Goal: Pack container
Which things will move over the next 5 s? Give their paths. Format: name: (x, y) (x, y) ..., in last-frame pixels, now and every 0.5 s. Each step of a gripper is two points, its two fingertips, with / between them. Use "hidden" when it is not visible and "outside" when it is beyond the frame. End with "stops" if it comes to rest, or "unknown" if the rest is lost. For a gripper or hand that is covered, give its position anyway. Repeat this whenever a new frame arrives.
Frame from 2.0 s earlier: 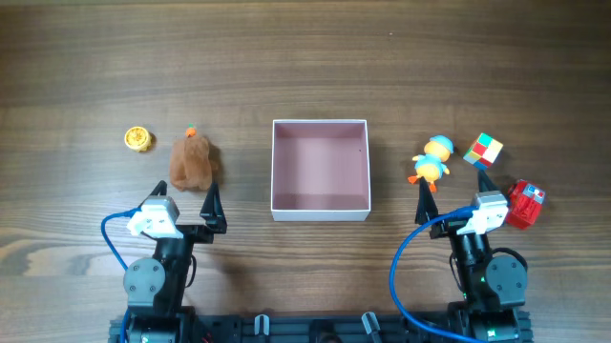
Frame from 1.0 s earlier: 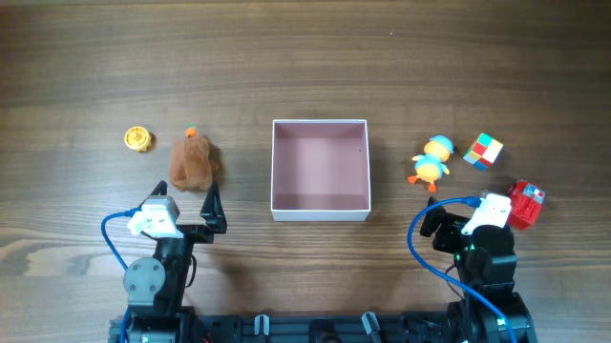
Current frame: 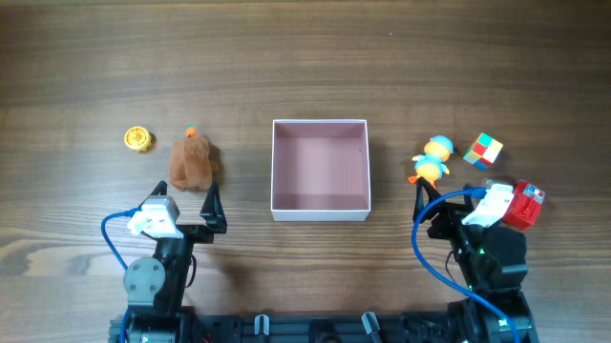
robot's right gripper: (422, 181)/(463, 188) (432, 138)/(483, 144) (412, 127)/(459, 133) (420, 133)/(463, 154) (417, 130)/(458, 152) (433, 135)/(475, 154) (423, 142)/(463, 161) (407, 152)/(447, 170) (410, 151)/(450, 169) (423, 133)/(466, 150) (499, 140)/(546, 172)

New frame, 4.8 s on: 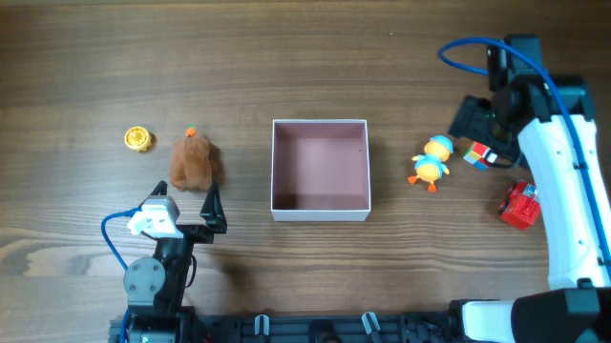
red toy truck: (522, 204) (522, 204) (522, 204) (522, 204) (522, 204) (522, 204) (522, 204) (522, 204) (522, 204) (520, 196) (509, 158)
robot's right gripper: (465, 129)/(515, 152) (507, 160)/(548, 195) (484, 170)/(536, 187) (526, 179)/(577, 206) (518, 184)/(563, 212) (523, 187)/(569, 212) (516, 186)/(561, 208) (500, 192)/(543, 214) (505, 194)/(535, 211) (504, 198)/(533, 215) (513, 199)/(529, 208)

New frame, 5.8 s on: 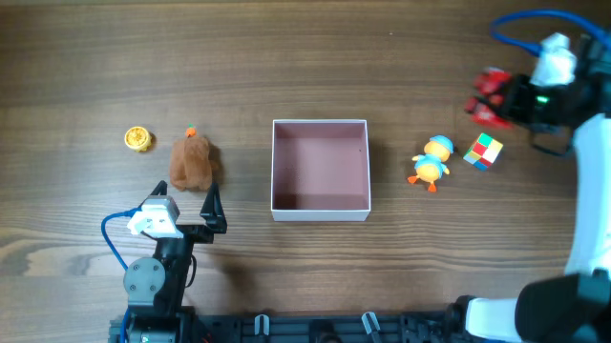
red toy truck: (491, 97) (383, 111) (344, 141) (347, 150) (347, 152) (330, 165) (313, 177) (299, 187) stops
robot's right gripper: (490, 100)/(508, 107) (376, 111)/(396, 111) (334, 144)/(354, 143) (337, 150)/(357, 149) (338, 152)/(358, 151) (335, 150)/(359, 149) (353, 111)/(405, 109) (463, 89)/(515, 106) (460, 106)/(505, 128) (486, 132)/(523, 162) (476, 130)/(510, 160)

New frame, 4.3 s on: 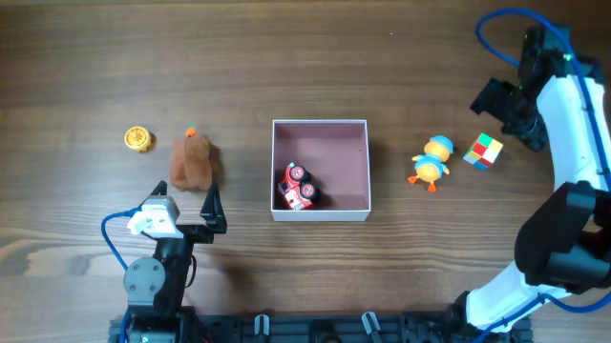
multicolored puzzle cube: (483, 152) (483, 152) (483, 152) (483, 154) (484, 160) (484, 157) (484, 157) (484, 157) (482, 158) (483, 156) (446, 123)
robot's right gripper: (482, 113)/(523, 140) (480, 134)/(515, 164) (471, 137)/(503, 167) (474, 144)/(496, 164) (476, 152)/(494, 166) (451, 106)/(479, 117) (488, 130)/(515, 147) (469, 148)/(497, 168) (469, 147)/(491, 165) (473, 153)/(490, 165) (456, 111)/(478, 120)

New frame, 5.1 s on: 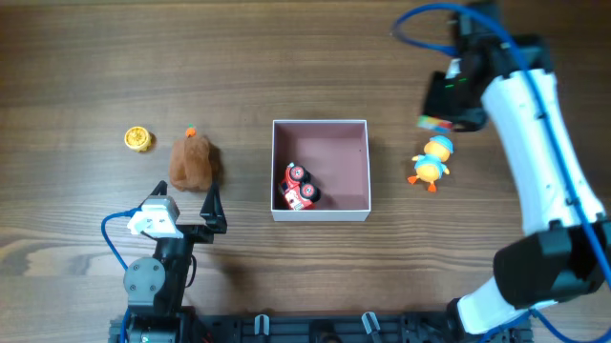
multicolored puzzle cube: (437, 115) (341, 149) (336, 162) (344, 167) stops
yellow and blue toy duck: (432, 162) (432, 162) (432, 162) (432, 162) (432, 162) (432, 162) (432, 162) (432, 162) (428, 155) (421, 125) (381, 129)
robot's right gripper: (427, 110)/(450, 117) (330, 148)/(353, 146) (319, 158)/(342, 157) (330, 154)/(358, 153) (380, 110)/(423, 115) (420, 118)/(462, 135) (417, 138)/(455, 157) (411, 151)/(447, 170) (421, 159)/(435, 167) (430, 133)/(446, 139) (352, 132)/(371, 133)

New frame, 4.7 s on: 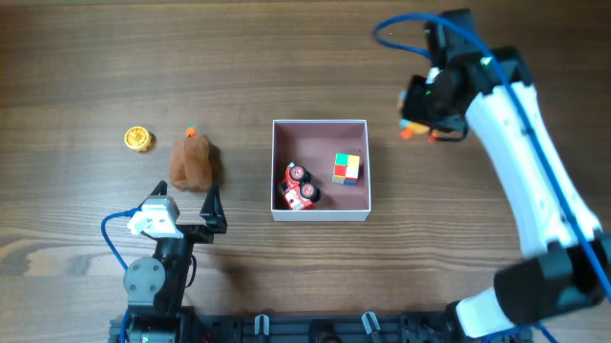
yellow and blue toy duck: (418, 113) (357, 140) (330, 151) (326, 152) (322, 153) stops
robot's left gripper: (166, 183)/(214, 184) (166, 183)/(214, 184) (166, 183)/(214, 184) (166, 183)/(214, 184) (166, 183)/(214, 184) (167, 183)/(215, 184) (186, 184)/(231, 191) (155, 146)/(206, 138) (170, 128)/(218, 115) (171, 161)/(217, 150) (178, 163)/(223, 160)
robot's right gripper: (410, 112)/(427, 117) (326, 144)/(349, 143) (304, 129)/(342, 127) (397, 91)/(444, 107) (466, 101)/(510, 124) (518, 112)/(554, 145) (519, 102)/(555, 136) stops

